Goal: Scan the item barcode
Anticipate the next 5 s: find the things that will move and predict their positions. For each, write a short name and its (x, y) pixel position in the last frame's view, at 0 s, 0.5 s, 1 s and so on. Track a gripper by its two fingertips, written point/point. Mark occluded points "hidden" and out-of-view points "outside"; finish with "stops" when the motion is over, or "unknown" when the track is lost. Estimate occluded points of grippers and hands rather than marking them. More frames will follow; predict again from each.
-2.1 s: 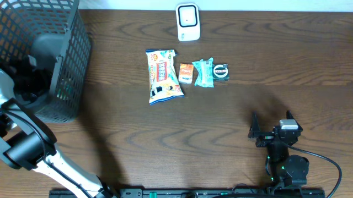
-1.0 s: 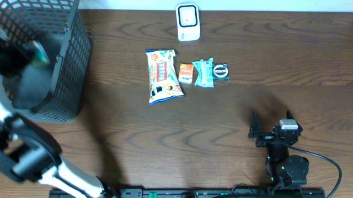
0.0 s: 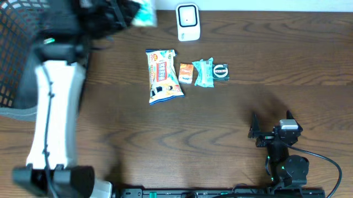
small teal tissue pack: (143, 13) (186, 70) (196, 93) (195, 95) stops
robot's left gripper: (138, 6)/(139, 6) (194, 64)/(196, 64) (193, 82)/(200, 82) (185, 75)/(198, 76) (125, 38)/(145, 37) (75, 44)/(106, 34) (76, 49)/(106, 38) stops
robot's right gripper: (254, 113)/(285, 111) (254, 113)/(285, 111) (254, 113)/(285, 111) (254, 113)/(285, 111) (254, 113)/(285, 111) (254, 113)/(285, 111) (258, 109)/(289, 109) (267, 123)/(309, 113) (246, 63)/(282, 41) (201, 62)/(212, 45) (179, 61)/(200, 55)

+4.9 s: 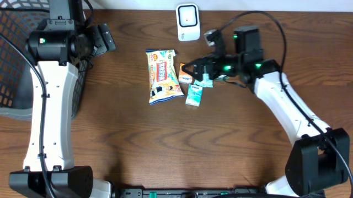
yellow snack bag with blue edges: (163, 76) (163, 76) (163, 76) (162, 76) (157, 77) (154, 77) (175, 64) (210, 42) (251, 41) (277, 63) (274, 72)
robot's right gripper: (183, 68)/(199, 62) (171, 50)/(194, 44) (162, 61)/(180, 56) (158, 72)/(171, 69) (153, 79)/(165, 75) (155, 80)/(168, 78) (172, 69)/(172, 69) (214, 42)/(214, 42) (258, 43)/(258, 43) (271, 60)/(272, 60) (230, 63)/(246, 60)

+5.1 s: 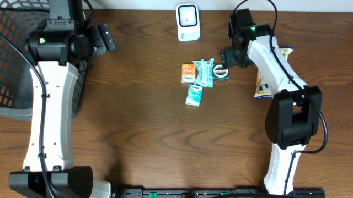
yellow snack bag with blue edges: (274, 72) (274, 72) (274, 72) (276, 71) (281, 64) (277, 58) (254, 67) (251, 71) (249, 72) stops
robot's right gripper: (227, 64)/(250, 60) (257, 64)/(282, 65) (278, 66)/(299, 71) (269, 80)/(273, 81) (288, 74)/(288, 74) (273, 70)/(273, 70) (239, 74)/(262, 68) (271, 49)/(272, 49) (256, 75)/(256, 75) (259, 53)/(259, 53) (249, 64)/(250, 64)

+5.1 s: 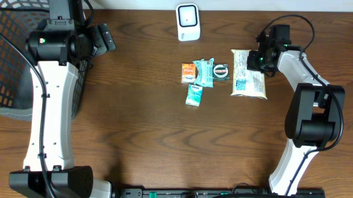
yellow snack bag with blue edges: (248, 74) (250, 76) (250, 76) (250, 75) (254, 73) (261, 68) (264, 67) (265, 67) (264, 67) (264, 67) (265, 64)
robot's right gripper: (249, 64)/(250, 65) (253, 76)/(256, 76) (250, 86)/(254, 87) (253, 74)/(255, 75) (231, 97)/(232, 97) (274, 59)/(282, 63) (274, 51)/(297, 63) (277, 33)/(299, 43) (261, 47)/(282, 57) (244, 53)/(247, 55) (258, 78)/(261, 80)

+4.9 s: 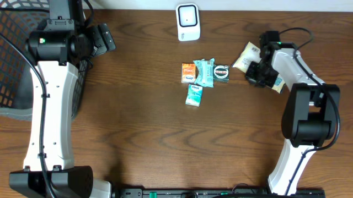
yellow snack bag with blue edges: (264, 67) (273, 46) (274, 47) (272, 47) (271, 47) (271, 47) (271, 47) (255, 51) (246, 63) (244, 65) (243, 65)
robot's right gripper: (253, 83)/(256, 84) (278, 41)/(285, 47) (257, 34)/(268, 40) (253, 52)/(262, 53) (231, 78)/(237, 77) (254, 19)/(266, 19) (261, 37)/(272, 40) (244, 57)/(251, 57) (231, 66)/(249, 66) (257, 53)/(278, 57) (244, 63)/(259, 67)

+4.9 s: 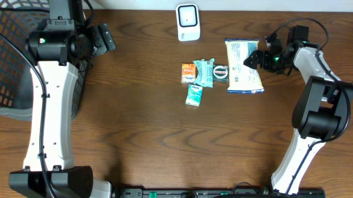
yellow snack bag with blue edges: (244, 65) (240, 64) (237, 61) (237, 32) (228, 37) (237, 61) (240, 71) (237, 70) (245, 43) (227, 16) (205, 16)
small orange tissue pack: (189, 73) (186, 73) (183, 73) stops
light teal crimped packet: (204, 73) (202, 73) (198, 73) stops
dark green box with round label: (221, 73) (218, 73) (214, 73) stops
robot's right gripper: (245, 63)/(261, 67) (242, 67)/(243, 67) (239, 58)/(239, 58) (239, 23)/(239, 23) (232, 27)/(232, 27) (239, 62)/(239, 62) (238, 74)/(255, 74) (233, 75)/(233, 75) (239, 46)/(239, 46) (218, 19)/(218, 19) (198, 19)/(199, 19)

